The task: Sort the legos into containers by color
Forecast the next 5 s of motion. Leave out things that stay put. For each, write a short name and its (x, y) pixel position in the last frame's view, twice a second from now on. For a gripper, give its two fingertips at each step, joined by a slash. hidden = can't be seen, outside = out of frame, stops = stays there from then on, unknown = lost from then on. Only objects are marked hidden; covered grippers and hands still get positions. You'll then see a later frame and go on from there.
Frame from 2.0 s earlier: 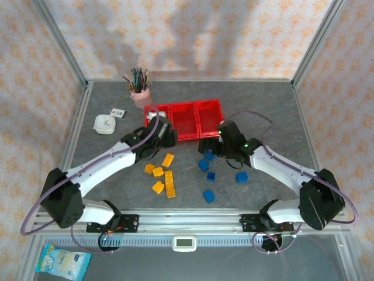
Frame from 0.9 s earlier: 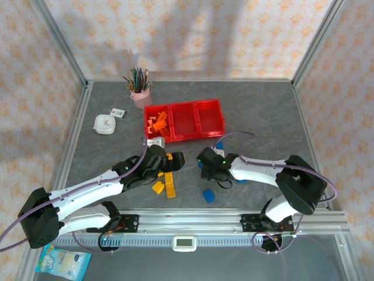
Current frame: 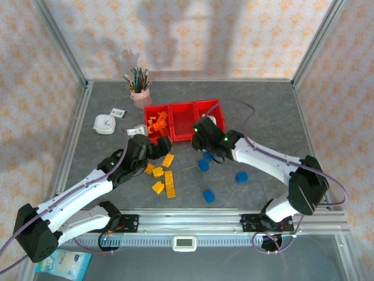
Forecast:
blue lego brick: (203, 164) (203, 164) (203, 164) (203, 164) (203, 164) hidden hidden hidden hidden hidden (185, 129)
robot's left gripper: (148, 146)/(167, 140) (143, 140)/(162, 133) (142, 140)/(161, 133) (148, 145)/(166, 139) (155, 151)/(173, 145) (152, 151)/(170, 144) (150, 150)/(168, 144) (143, 146)/(162, 140) (137, 141)/(157, 134) (139, 140)/(158, 133) (147, 145)/(165, 139)
robot's right gripper: (196, 141)/(202, 141) (180, 114)/(186, 113) (178, 113)/(189, 112) (198, 139)/(211, 138) (199, 162)/(214, 161) (195, 166)/(207, 164) (197, 163)/(203, 161) (188, 137)/(194, 136) (180, 117)/(187, 116) (182, 117)/(193, 116) (195, 138)/(208, 137)

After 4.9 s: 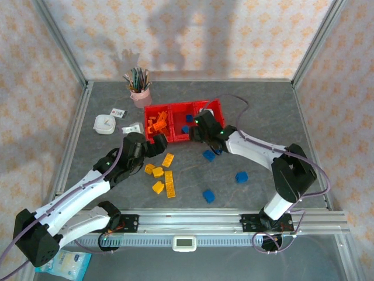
blue lego brick: (209, 155) (209, 155) (209, 155) hidden hidden hidden hidden hidden hidden (179, 126) (179, 126)
robot's left gripper: (143, 143)/(162, 137) (155, 150)/(173, 144) (154, 149)/(172, 143) (152, 147)/(170, 141) (151, 147)/(169, 141) (151, 147)/(169, 141) (148, 147)/(166, 140) (139, 138)/(158, 131) (140, 138)/(159, 132) (143, 140)/(162, 134) (160, 147)/(179, 143)
robot's right gripper: (193, 132)/(206, 131) (197, 145)/(211, 144) (197, 148)/(211, 146) (194, 157)/(207, 154) (199, 156)/(215, 156) (202, 161)/(214, 161) (198, 152)/(206, 152) (183, 114)/(191, 113) (179, 111)/(191, 110) (191, 114)/(208, 115) (214, 138)/(232, 141)

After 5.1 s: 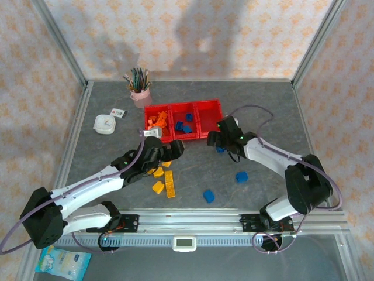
blue lego brick: (220, 146) hidden hidden hidden hidden (181, 118) stops
robot's left gripper: (162, 148)/(180, 143) (161, 147)/(179, 142) (161, 146)/(179, 141) (158, 145)/(177, 139) (144, 139)/(163, 133) (141, 139)/(160, 132) (142, 140)/(160, 133) (157, 143)/(175, 139) (178, 152)/(195, 151) stops
robot's right gripper: (213, 139)/(231, 142) (212, 143)/(227, 144) (215, 145)/(222, 145) (213, 144)/(219, 144) (187, 117)/(193, 117) (178, 110)/(184, 110) (178, 109)/(189, 109) (210, 121)/(225, 123) (231, 148)/(251, 154) (229, 168)/(248, 175) (222, 170)/(238, 175)

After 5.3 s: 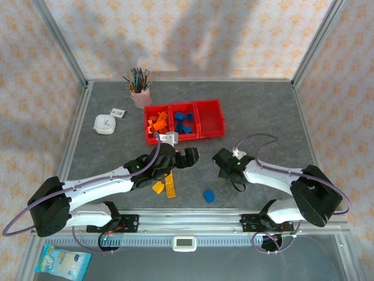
robot's left gripper: (178, 151)/(196, 150) (176, 150)/(195, 149) (161, 142)/(179, 139) (146, 144)/(165, 138) (145, 145)/(164, 139) (148, 146)/(166, 141) (162, 155)/(180, 152) (164, 160)/(182, 156) (162, 161)/(180, 156) (160, 160)/(178, 156) (144, 148)/(163, 143)
robot's right gripper: (226, 172)/(238, 175) (222, 163)/(230, 165) (196, 131)/(204, 131) (183, 110)/(191, 111) (177, 107)/(188, 107) (186, 123)/(202, 122) (203, 163)/(220, 161) (198, 187)/(214, 183) (203, 194)/(212, 191) (201, 184)/(207, 183) (184, 135)/(191, 135)

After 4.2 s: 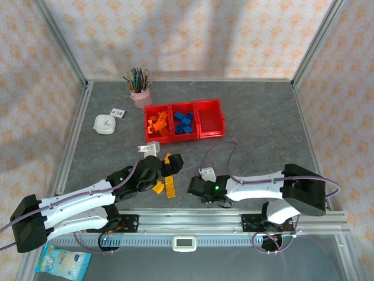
flat yellow lego plate: (168, 160) (168, 160) (168, 160) (168, 160) (168, 160) hidden hidden hidden hidden (208, 118) (208, 118)
robot's left gripper: (162, 161)/(180, 156) (156, 157)/(174, 153) (138, 146)/(157, 140) (135, 145)/(155, 139) (128, 152)/(148, 145) (125, 155)/(144, 148) (125, 155)/(144, 148) (127, 156)/(147, 148) (140, 151)/(160, 145) (142, 148)/(162, 143) (128, 155)/(148, 147)
robot's right gripper: (205, 192)/(211, 191) (194, 168)/(201, 167) (183, 117)/(189, 118) (177, 111)/(189, 110) (169, 148)/(185, 146) (162, 158)/(177, 158) (170, 159)/(177, 158) (179, 148)/(184, 148) (205, 113)/(210, 114) (197, 111)/(208, 112) (170, 154)/(184, 150)

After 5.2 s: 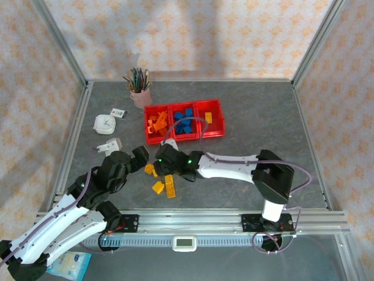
yellow lego brick: (158, 172) hidden hidden hidden hidden (206, 118) stops
yellow lego brick: (150, 169) hidden hidden (150, 169) (150, 169) (150, 169) (150, 169) hidden hidden hidden (179, 136)
robot's left gripper: (124, 158)/(143, 149) (119, 161)/(138, 151) (118, 161)/(137, 151) (127, 156)/(147, 148) (144, 147)/(164, 141) (142, 145)/(162, 138) (123, 154)/(142, 144) (116, 160)/(134, 148) (115, 160)/(134, 148) (116, 160)/(134, 149) (121, 157)/(140, 147)
robot's right gripper: (159, 165)/(174, 160) (150, 175)/(163, 169) (154, 172)/(162, 168) (179, 137)/(188, 136) (207, 109)/(217, 111) (198, 114)/(211, 115) (160, 154)/(174, 148) (144, 168)/(157, 159) (145, 170)/(154, 163) (148, 167)/(155, 163) (168, 140)/(175, 138)

